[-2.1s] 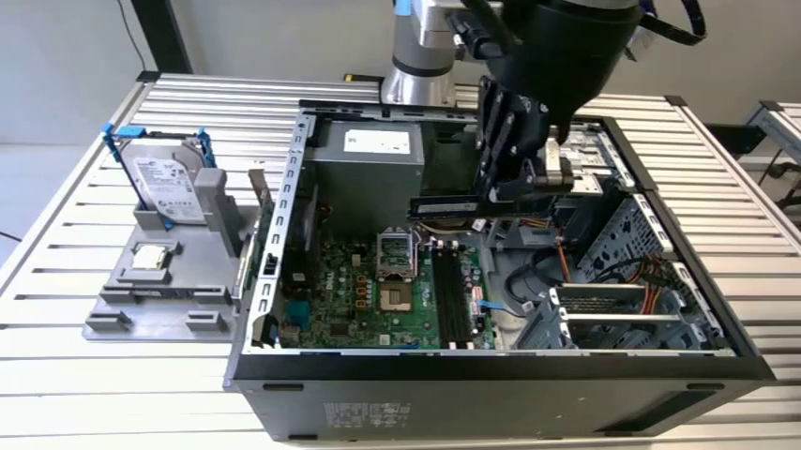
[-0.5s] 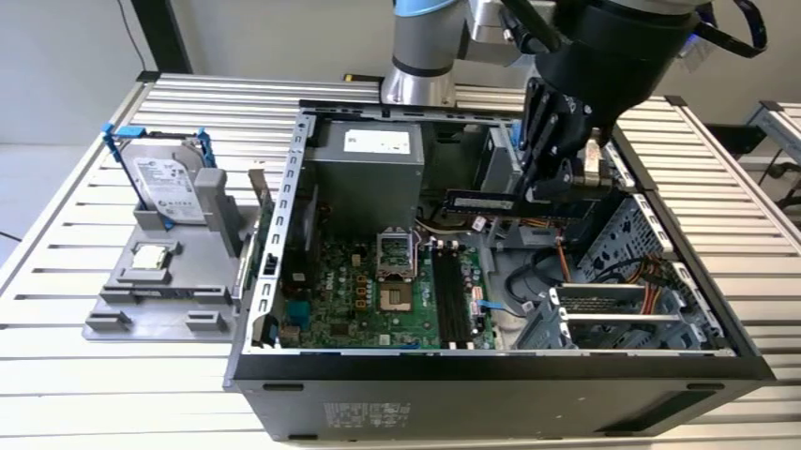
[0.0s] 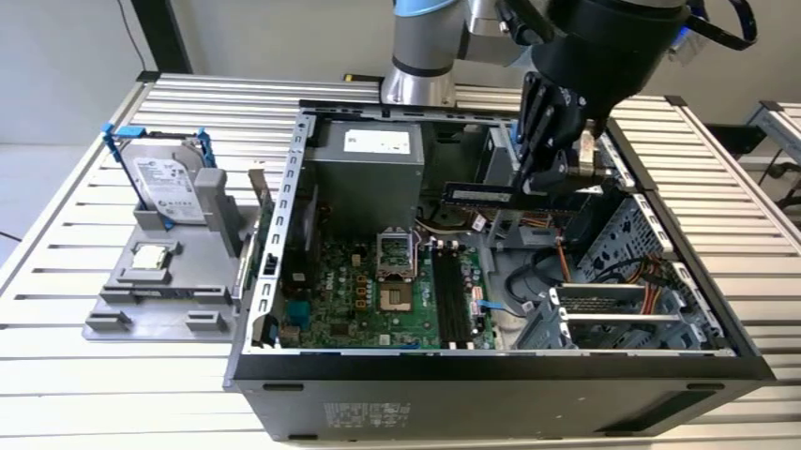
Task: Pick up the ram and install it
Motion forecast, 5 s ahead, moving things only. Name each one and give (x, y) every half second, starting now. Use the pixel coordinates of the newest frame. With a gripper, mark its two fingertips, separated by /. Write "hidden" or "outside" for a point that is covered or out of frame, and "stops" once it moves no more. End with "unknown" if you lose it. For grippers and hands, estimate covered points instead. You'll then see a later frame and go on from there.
RAM stick: (516, 199) (512, 187) (511, 176) stops
gripper: (520, 200)/(520, 200) (515, 187)/(515, 187) (512, 179)/(512, 179) stops

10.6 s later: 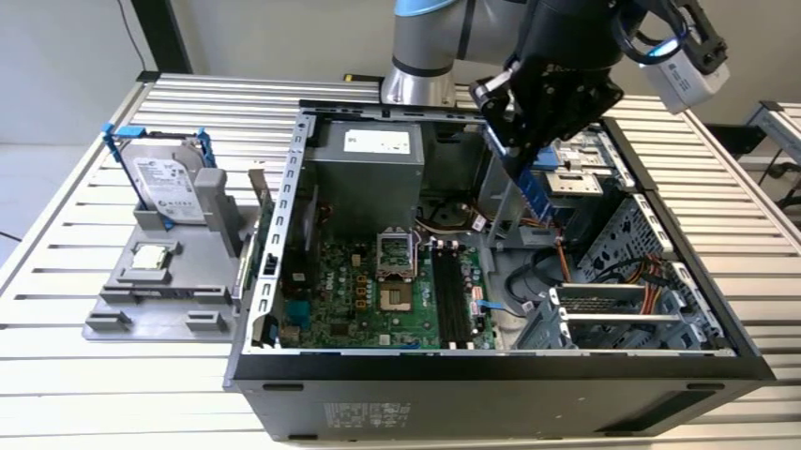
RAM stick: (518, 169) (518, 169) (518, 170) (517, 174) (516, 178) (515, 180) (514, 181) (513, 183) (512, 185) (507, 190) (503, 197)
gripper: (515, 170)/(515, 170) (516, 170)/(516, 170) (516, 170)/(516, 170) (516, 172)/(516, 172) (513, 179)/(513, 179) (511, 184)/(511, 184) (511, 184)/(511, 184) (511, 184)/(511, 184) (511, 184)/(511, 184) (508, 189)/(508, 189) (504, 195)/(504, 195)

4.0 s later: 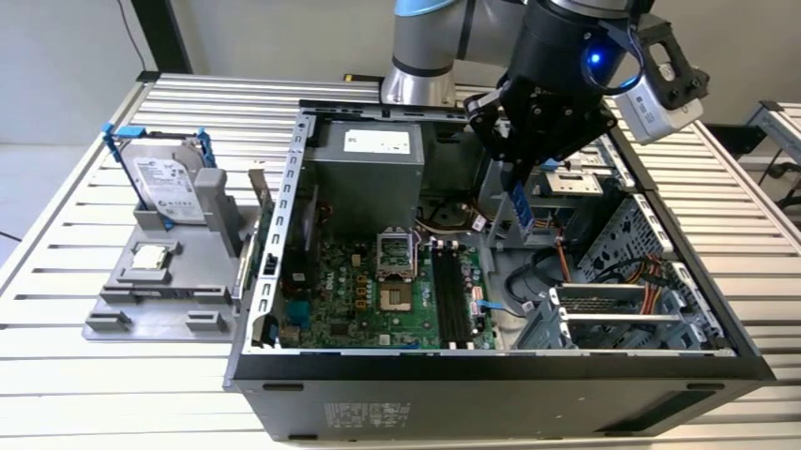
RAM stick: (512, 185) (507, 190) (503, 197) (499, 204) (497, 210) (494, 215) (491, 221) (489, 226) (487, 233) (485, 239) (484, 245)
gripper: (511, 184)/(511, 184) (508, 189)/(508, 189) (504, 195)/(504, 195) (500, 201)/(500, 201) (498, 207)/(498, 207) (495, 213)/(495, 213) (493, 218)/(493, 218) (490, 224)/(490, 224) (489, 230)/(489, 230) (487, 237)/(487, 237) (485, 242)/(485, 242)

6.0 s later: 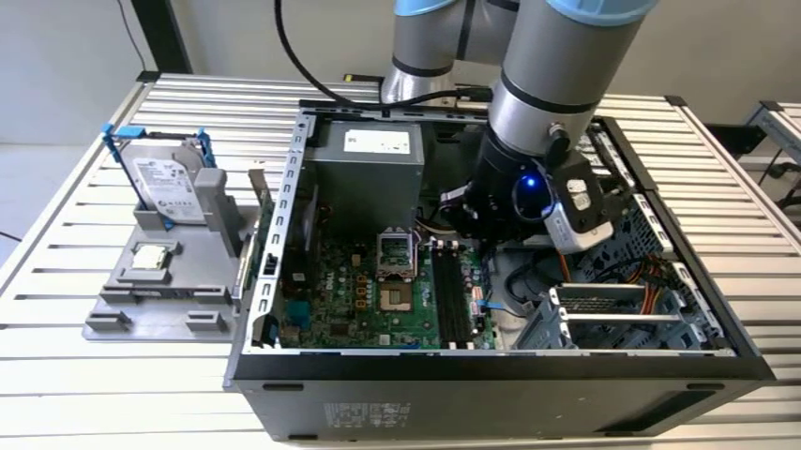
RAM stick: (481, 256) (477, 261) (473, 267) (472, 278) (471, 286) (471, 288) stops
gripper: (483, 254)/(483, 254) (480, 258)/(480, 258) (474, 264)/(474, 264) (474, 276)/(474, 276) (473, 282)/(473, 282) (471, 284)/(471, 284) stops

